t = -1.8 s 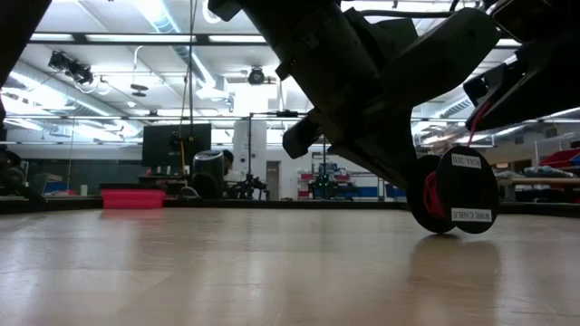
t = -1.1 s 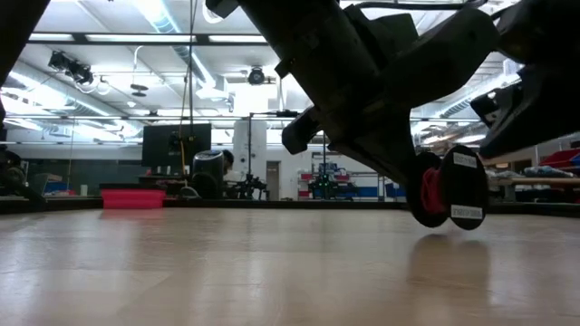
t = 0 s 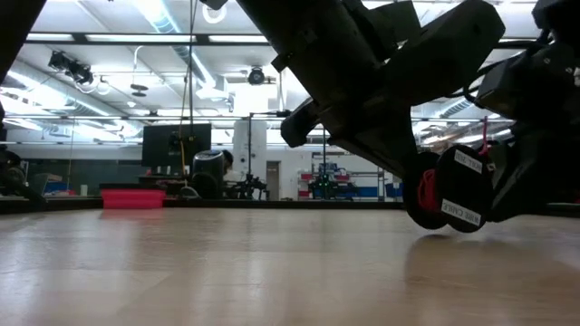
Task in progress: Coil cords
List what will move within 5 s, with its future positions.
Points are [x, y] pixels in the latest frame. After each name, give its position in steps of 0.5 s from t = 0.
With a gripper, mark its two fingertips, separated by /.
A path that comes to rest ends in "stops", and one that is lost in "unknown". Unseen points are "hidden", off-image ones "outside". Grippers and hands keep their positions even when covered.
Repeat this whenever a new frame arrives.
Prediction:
black cable spool with white labels: [449, 189] [448, 189] [447, 189] [448, 188] [449, 187] [451, 184] [454, 179] [451, 182] [449, 184] [449, 185] [444, 189]
robot's right gripper: [490, 218]/[485, 218] [515, 209]/[511, 209] [496, 128]/[487, 132] [489, 115]/[480, 119] [485, 116]/[476, 119] [477, 136]/[477, 136] [478, 174]/[478, 174] [488, 158]/[484, 159] [491, 147]/[478, 151] [472, 128]/[468, 130] [469, 198]/[469, 198]

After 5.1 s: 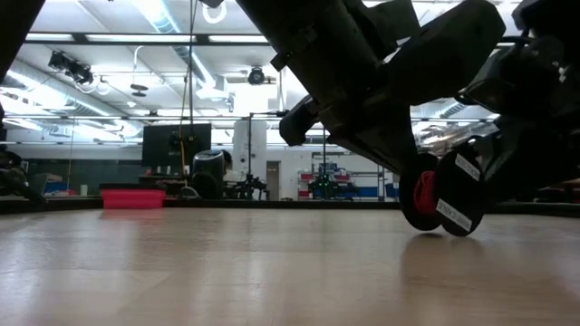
black cable spool with white labels: [443, 190] [443, 191] [446, 190] [447, 190] [448, 189] [455, 183] [456, 183] [448, 183] [439, 193] stops
red cord: [440, 191] [440, 192] [442, 193] [441, 195] [442, 197] [452, 193] [457, 193] [455, 193] [458, 200] stops
robot's left gripper: [415, 170]/[415, 170] [415, 169]/[416, 169] [416, 169]/[416, 169] [416, 169]/[416, 169] [417, 168]/[417, 168] [426, 160]/[427, 160] [425, 163]/[425, 163] [405, 158]/[413, 159] [424, 139]/[447, 134] [520, 178]/[563, 159] [519, 187]/[554, 167]
robot's right gripper: [472, 207]/[471, 207] [460, 211]/[455, 211] [470, 218]/[458, 218] [510, 226]/[496, 227] [510, 133]/[492, 139] [462, 130]/[448, 136] [447, 167]/[443, 168] [445, 172]/[444, 172] [441, 179]/[441, 179] stops

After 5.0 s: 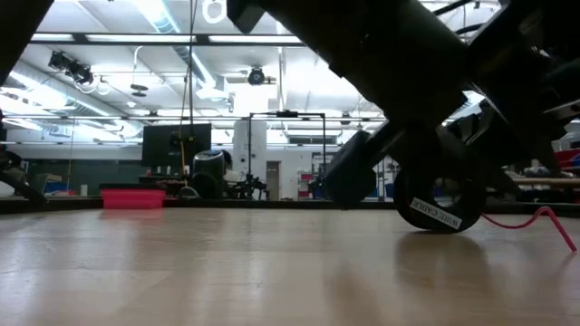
black cable spool with white labels: [440, 193] [439, 192] [446, 188] [464, 179] [477, 176] [482, 183] [483, 183] [484, 167] [475, 173] [465, 186] [460, 191]
red cord: [459, 200] [461, 200] [463, 197] [469, 190] [473, 186] [474, 184] [473, 177] [476, 167] [467, 173] [457, 185] [452, 190]
robot's left gripper: [519, 187]/[554, 167] [539, 222]/[576, 204] [569, 222]/[570, 221] [502, 264]/[502, 264] [423, 249]/[423, 249] [390, 204]/[390, 204] [451, 118]/[451, 118] [486, 100]/[486, 100] [489, 116]/[489, 116] [506, 152]/[506, 152] [485, 173]/[485, 173]
robot's right gripper: [440, 177]/[440, 177] [438, 176]/[438, 176] [439, 176]/[439, 176] [451, 165]/[451, 165] [481, 170]/[481, 170] [484, 179]/[484, 179] [481, 173]/[481, 173] [484, 159]/[484, 159] [473, 169]/[473, 169] [472, 181]/[469, 181] [487, 186]/[477, 188]

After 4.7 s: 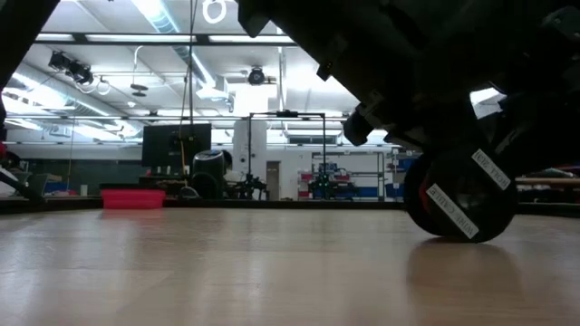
black cable spool with white labels: [460, 191] [459, 191] [458, 191] [455, 191] [448, 191] [446, 191] [446, 191] [447, 191] [445, 191] stops
red cord: [453, 189] [452, 190] [451, 190] [448, 190] [441, 191] [439, 191] stops
robot's left gripper: [492, 166]/[492, 166] [485, 173]/[485, 173] [475, 174]/[484, 174] [470, 164]/[480, 164] [469, 159]/[479, 159] [467, 161]/[476, 161] [466, 161]/[476, 161] [468, 159]/[478, 159] [467, 157]/[477, 157] [460, 159]/[470, 159] [454, 146]/[463, 145]
robot's right gripper: [475, 181]/[468, 182] [490, 167]/[479, 169] [491, 166]/[481, 169] [487, 166]/[477, 168] [494, 165]/[484, 167] [497, 144]/[486, 144] [489, 165]/[478, 162] [479, 156]/[469, 153] [474, 155]/[466, 153] [464, 169]/[464, 169] [472, 175]/[472, 175]

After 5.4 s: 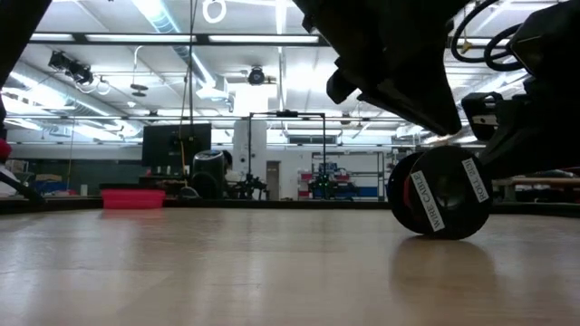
black cable spool with white labels: [440, 193] [437, 193] [435, 193] [433, 193] [433, 193] [433, 193] [433, 193] [433, 193] [431, 193] [429, 193] [416, 193]
red cord: [435, 193] [434, 193] [433, 193] [432, 193] [432, 193] [432, 193] [432, 193] [432, 193] [430, 193] [427, 194] [408, 200]
robot's left gripper: [447, 128]/[455, 127] [441, 113]/[451, 109] [425, 145]/[434, 143] [430, 165]/[439, 164] [455, 101]/[463, 100] [507, 108]/[518, 108] [504, 55]/[515, 48] [406, 132]/[413, 131] [399, 157]/[418, 155] [398, 165]/[409, 165] [404, 171]/[404, 171]

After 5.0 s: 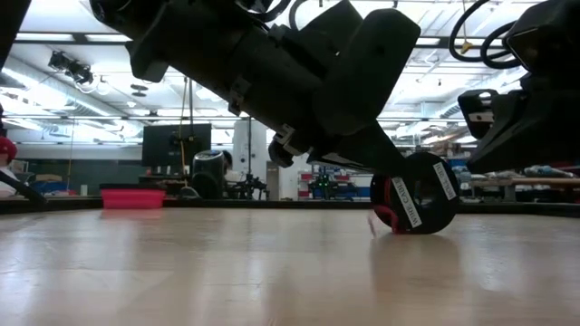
black cable spool with white labels: [416, 193] [423, 193] [421, 193] [428, 193] [447, 193] [451, 194] [462, 194] stops
red cord: [408, 200] [413, 200] [411, 200] [419, 202] [441, 203] [449, 203] [456, 204] stops
robot's left gripper: [404, 171]/[404, 171] [407, 176]/[411, 175] [407, 173]/[418, 171] [392, 186]/[402, 184] [387, 186]/[400, 184] [357, 177]/[368, 175] [339, 144]/[350, 143] [382, 12]/[385, 1] [259, 34]/[257, 30] [188, 107]/[185, 103] [137, 145]/[133, 142]
robot's right gripper: [470, 169]/[470, 169] [469, 149]/[466, 148] [482, 137]/[478, 137] [482, 138]/[478, 138] [483, 142]/[479, 142] [475, 151]/[472, 151] [474, 131]/[470, 131] outside outside outside outside

